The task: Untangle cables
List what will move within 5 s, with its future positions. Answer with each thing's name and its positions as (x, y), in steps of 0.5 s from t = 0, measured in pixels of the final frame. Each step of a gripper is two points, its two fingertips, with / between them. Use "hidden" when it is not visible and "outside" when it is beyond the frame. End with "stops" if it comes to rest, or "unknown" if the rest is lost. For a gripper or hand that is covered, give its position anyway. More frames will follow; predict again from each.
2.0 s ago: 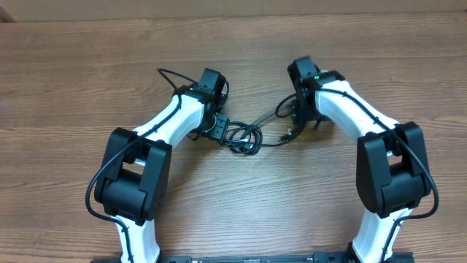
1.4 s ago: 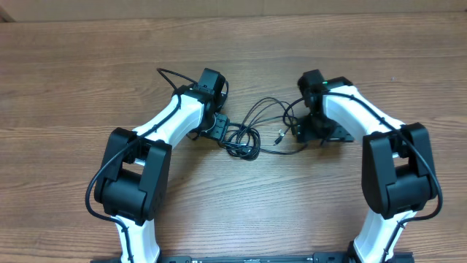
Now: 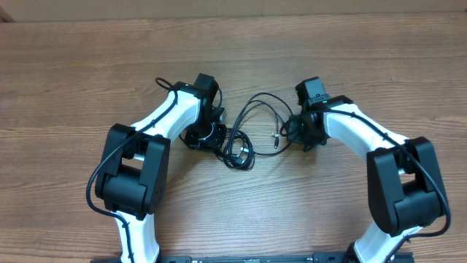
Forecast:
robot's left gripper: (216, 152)/(216, 152) (208, 122)/(213, 123) (209, 142)/(217, 142) (207, 153)/(224, 151) (210, 149)/(227, 145) (215, 143)/(226, 140) (216, 141)/(227, 138) (217, 140)/(227, 138) stops
robot's right gripper: (300, 140)/(300, 140) (328, 144)/(333, 144) (289, 140)/(307, 144) (293, 145)/(302, 149) (299, 147)/(299, 147) (313, 162)/(313, 162) (303, 134)/(324, 139) (261, 147)/(281, 150) (239, 154)/(254, 156) (242, 151)/(255, 153) (245, 156)/(255, 157)

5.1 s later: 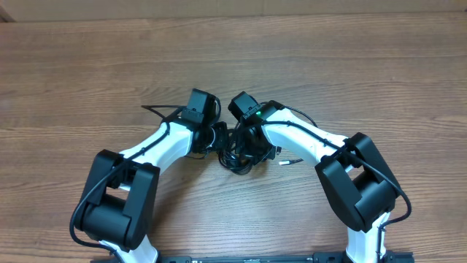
tangled black cable bundle: (250, 142) (250, 141) (247, 142) (244, 142) (243, 142) (244, 142) (243, 142) (241, 142) stops
robot's left gripper: (223, 142)/(226, 142) (228, 128)/(228, 128) (221, 119)/(221, 119) (192, 137)/(198, 134) (219, 134)/(223, 132) (219, 147)/(224, 145) (224, 147)/(224, 147) (218, 130)/(218, 130) (220, 119)/(220, 119) (237, 125)/(237, 125) (237, 115)/(237, 114)
robot's right gripper: (247, 156)/(253, 157) (250, 156)/(250, 156) (248, 155)/(248, 155) (248, 156)/(249, 156) (248, 157)/(248, 157) (247, 157)/(247, 157) (247, 157)/(247, 157) (246, 156)/(246, 156) (241, 157)/(241, 157) (235, 159)/(236, 159) (241, 158)/(241, 158)

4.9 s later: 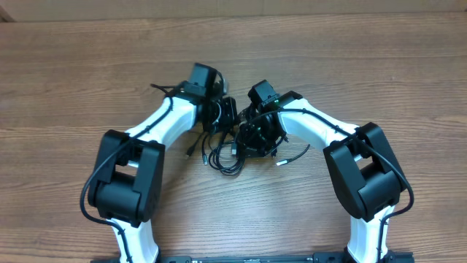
tangled black cable bundle: (239, 143) (239, 144) (240, 143) (245, 141) (246, 141) (246, 141) (246, 141) (246, 141) (247, 141) (245, 136) hidden
robot's left gripper: (238, 120)/(238, 120) (191, 136)/(206, 127) (200, 140)/(221, 136) (222, 169)/(244, 179) (227, 164)/(249, 175) (228, 163)/(249, 174) (228, 162)/(247, 172) (227, 162)/(246, 173) (225, 162)/(237, 170) (230, 168)/(230, 168) outside
robot's right gripper: (240, 156)/(240, 156) (241, 158)/(242, 158) (238, 146)/(266, 152) (314, 121)/(339, 139) (330, 109)/(352, 129) (332, 97)/(354, 116) stops

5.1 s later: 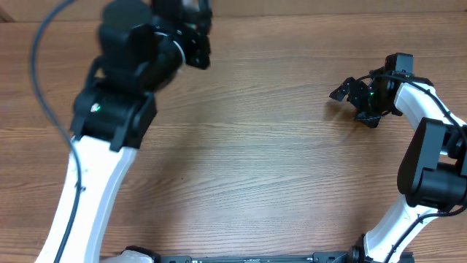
tangled black cable bundle: hidden (208, 102) (211, 117) (213, 124) stops
robot's left gripper: (209, 17)/(209, 17) (235, 126)/(235, 126) (232, 157)/(250, 165) (201, 130)/(210, 129) (194, 138)/(199, 137) (180, 151)/(186, 146) (170, 139)/(177, 132) (174, 154)/(183, 138) (182, 153)/(184, 145) (178, 125)/(179, 125) (216, 97)/(224, 94)

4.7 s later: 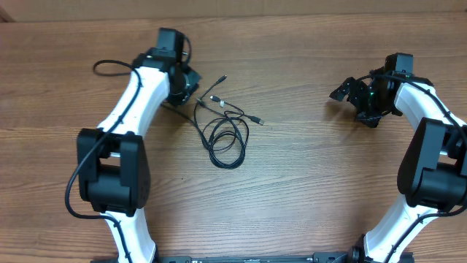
tangled black cable bundle: (216, 123) (216, 123) (216, 123) (219, 123) (226, 123) (224, 127) (220, 133) stops
robot's left gripper: (191, 92)/(194, 88) (214, 116)/(223, 115) (222, 138)/(234, 145) (221, 144)/(229, 151) (232, 131)/(232, 131) (231, 109)/(233, 111) (232, 130)/(241, 133) (245, 132)/(255, 132) (244, 130)/(254, 129) (253, 130)/(253, 130) (234, 109)/(235, 109)

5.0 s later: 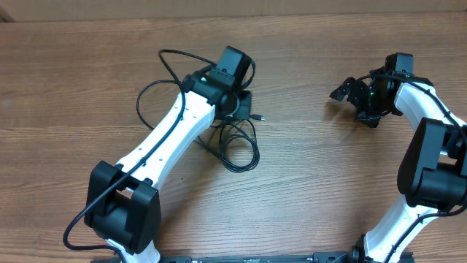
robot's left gripper: (234, 109)/(235, 109) (183, 112)/(187, 111) (221, 137)/(222, 137) (258, 155)/(262, 157) (254, 151)/(259, 154) (250, 150)/(256, 153) (248, 149)/(252, 151) (246, 151)/(251, 153) (245, 150)/(253, 154) (252, 158)/(252, 158) (223, 140)/(238, 145)
robot's right gripper: (333, 97)/(355, 115) (333, 97)/(355, 115) (333, 97)/(355, 115) (333, 97)/(355, 115) (333, 97)/(355, 115) (333, 97)/(355, 115) (333, 97)/(355, 115) (333, 97)/(355, 115) (333, 97)/(355, 115) (329, 96)/(349, 118) (281, 124)/(304, 141)

